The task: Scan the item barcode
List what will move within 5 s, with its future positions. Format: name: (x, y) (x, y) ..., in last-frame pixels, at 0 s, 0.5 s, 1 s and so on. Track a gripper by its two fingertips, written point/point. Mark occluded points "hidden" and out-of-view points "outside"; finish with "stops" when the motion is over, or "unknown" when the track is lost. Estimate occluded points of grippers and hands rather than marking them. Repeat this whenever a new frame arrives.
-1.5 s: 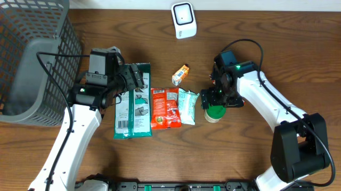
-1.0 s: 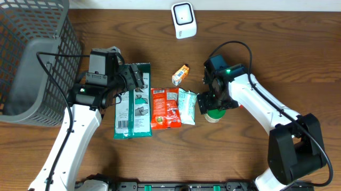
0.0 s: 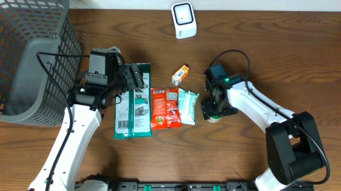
small white jar with green lid: (215, 112) (215, 103) (215, 94) hidden hidden hidden hidden hidden hidden hidden (283, 54)
robot's right gripper: (206, 116)/(223, 113) (207, 115)/(222, 113) (207, 109)/(222, 106) (204, 56)/(222, 54) (190, 16)/(208, 15) (173, 1)/outside (178, 2)/(193, 1) outside (176, 0)/outside (188, 4)/(205, 2) (261, 43)/(280, 45)

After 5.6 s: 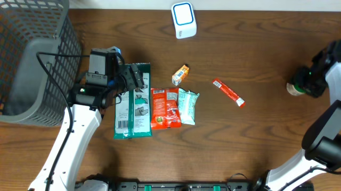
red stick sachet: (229, 93) (229, 93) (229, 93) (229, 93) (229, 93) (228, 93) (226, 95) (223, 99) stops
robot's right gripper: (291, 81)/(304, 89) (293, 86)/(305, 95) (289, 83)/(309, 98) (302, 72)/(319, 85) (264, 71)/(264, 71) (237, 91)/(238, 91) (226, 104)/(227, 104) (219, 98)/(223, 98) (228, 95)/(235, 95) (229, 104)/(235, 103) (228, 106)/(235, 105)

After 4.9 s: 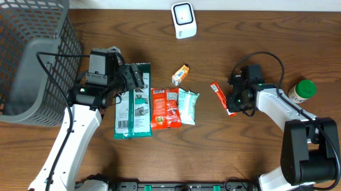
red stick sachet: (223, 99) (224, 100) (224, 101) (224, 101) (229, 101) (230, 97) hidden (236, 96) (235, 99) stops
robot's right gripper: (228, 106)/(235, 105) (228, 107)/(236, 106) (227, 108)/(235, 107) (226, 110)/(234, 109) (230, 111)/(232, 111) (233, 106)/(233, 106) (237, 103)/(237, 103) (244, 105)/(244, 105) (243, 110)/(243, 110) (238, 112)/(245, 109) (232, 112)/(241, 108)

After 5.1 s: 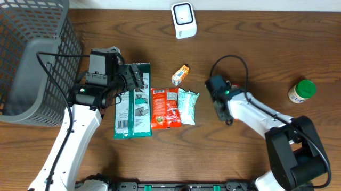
robot's right gripper: (230, 112)/(240, 108) (242, 101)/(251, 102) (237, 107)/(243, 110) (240, 110)/(240, 110) (250, 108)/(250, 108) (240, 111)/(240, 111) (233, 108)/(239, 106) (224, 96)/(225, 96) (239, 105)/(239, 105) (235, 118)/(235, 118) (235, 103)/(235, 103)

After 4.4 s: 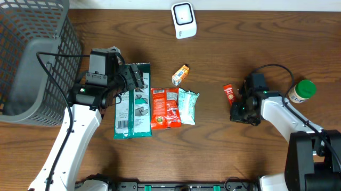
red stick sachet: (233, 102) (234, 104) (235, 106) (235, 106) (235, 106) (235, 106) (235, 106) (234, 106) (234, 106) (238, 88) (232, 53)
robot's right gripper: (236, 118)/(236, 118) (235, 114)/(235, 114) (235, 89)/(235, 89) (233, 97)/(235, 97) (233, 97)/(247, 98) (231, 110)/(239, 109) (233, 112)/(240, 111) (232, 111)/(238, 110) (234, 111)/(234, 111) (237, 93)/(237, 93) (242, 60)/(242, 60)

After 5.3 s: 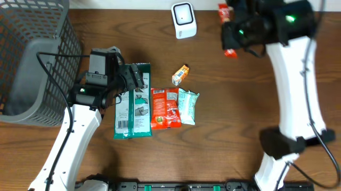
red stick sachet: (227, 30) (204, 22) (188, 17) (186, 18) (190, 16) (203, 16) (241, 42) (264, 61) hidden (277, 92) (278, 93)
robot's right gripper: (224, 35)/(224, 35) (196, 21)/(196, 21) (188, 24)/(188, 24) (186, 23)/(186, 23) (186, 24)/(186, 24) (203, 20)/(203, 20) (242, 45)/(242, 45) (272, 73)/(272, 73) (281, 82)/(281, 82) (269, 88)/(276, 87) (223, 85)/(239, 85)

